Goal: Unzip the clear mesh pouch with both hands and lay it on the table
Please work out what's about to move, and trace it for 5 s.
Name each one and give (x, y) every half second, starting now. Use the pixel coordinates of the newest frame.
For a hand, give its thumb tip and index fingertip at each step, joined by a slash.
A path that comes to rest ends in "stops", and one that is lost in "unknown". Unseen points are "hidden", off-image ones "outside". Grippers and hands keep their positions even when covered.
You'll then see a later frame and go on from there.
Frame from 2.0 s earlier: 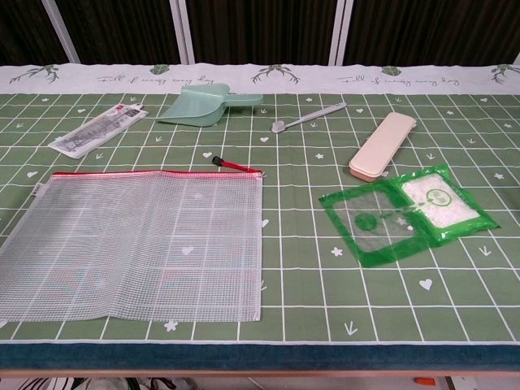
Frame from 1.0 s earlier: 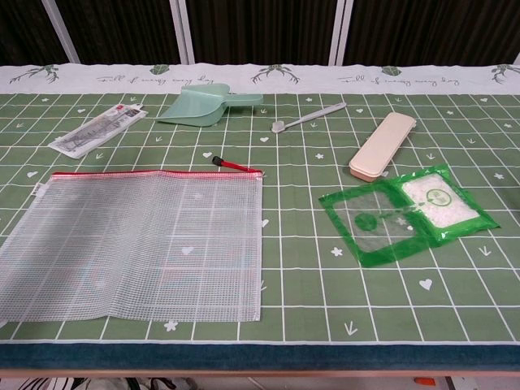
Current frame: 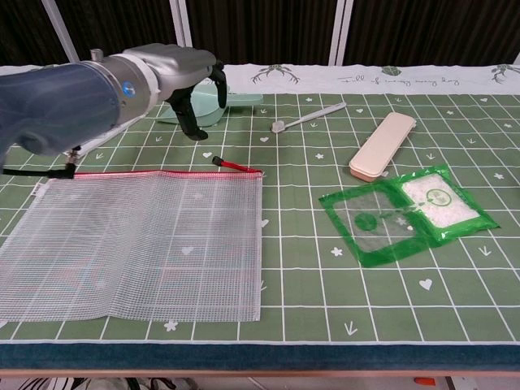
clear mesh pouch with red zipper: (135, 246) (135, 246) (135, 246) (135, 246) (135, 246) (135, 246) (135, 246) (148, 237) (176, 219) (198, 204) (219, 190)
left robot hand: (204, 136)/(223, 106) (220, 155)/(231, 135) (221, 163)/(230, 148) (222, 169)/(230, 157) (222, 172)/(228, 162) (220, 173)/(226, 164) (223, 164)/(230, 156) (241, 125)/(249, 119) (266, 75)/(275, 68) (279, 49)/(288, 40) (289, 27)/(298, 18)
right robot hand: outside outside outside outside outside outside outside outside outside (412, 112)/(413, 90) (349, 106)/(356, 92)

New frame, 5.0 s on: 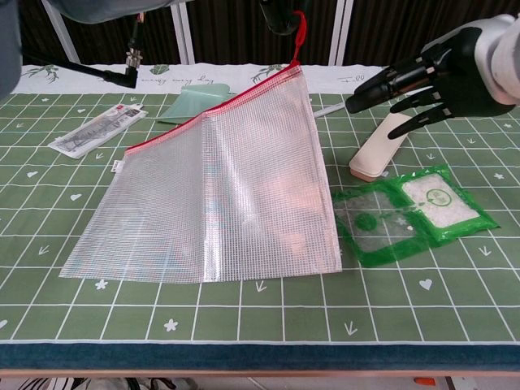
clear mesh pouch with red zipper: (219, 190) (225, 186) (227, 184) (224, 184) (224, 185) (224, 187) (224, 186) (225, 181) (237, 169) (257, 155) (287, 124)
left robot hand: (289, 27)/(298, 18) (293, 19)/(301, 11) (295, 16)/(303, 8) (297, 15)/(304, 7) (294, 11)/(302, 4) (293, 11)/(301, 3) (292, 10)/(300, 3) (281, 16)/(289, 8) (250, 25)/(258, 16) (231, 35)/(239, 24) (203, 31)/(210, 19)
right robot hand: (349, 106)/(356, 92) (316, 89)/(325, 81) (298, 80)/(307, 76) (290, 76)/(299, 71) (288, 63)/(296, 59) (290, 61)/(296, 58) (291, 62)/(297, 58) (288, 50)/(294, 47) (290, 29)/(296, 27) (297, 5)/(303, 5) outside

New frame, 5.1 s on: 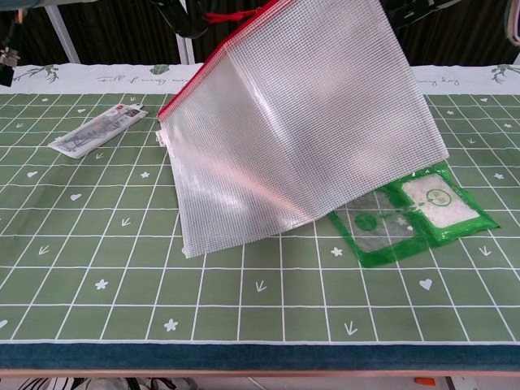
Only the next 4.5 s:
clear mesh pouch with red zipper: (293, 117) (287, 98) (291, 90) (297, 86) (298, 84) (299, 95) (298, 149) (288, 180) stops
left robot hand: (197, 30)/(204, 18) (155, 24)/(162, 12) (108, 24)/(117, 12) (81, 29)/(89, 16) (69, 29)/(77, 16) (65, 32)/(66, 12) (63, 56)/(36, 7) (55, 59)/(16, 16) outside outside
right robot hand: outside outside outside outside outside outside (420, 9)/(437, 2) (442, 32)/(455, 7) outside outside

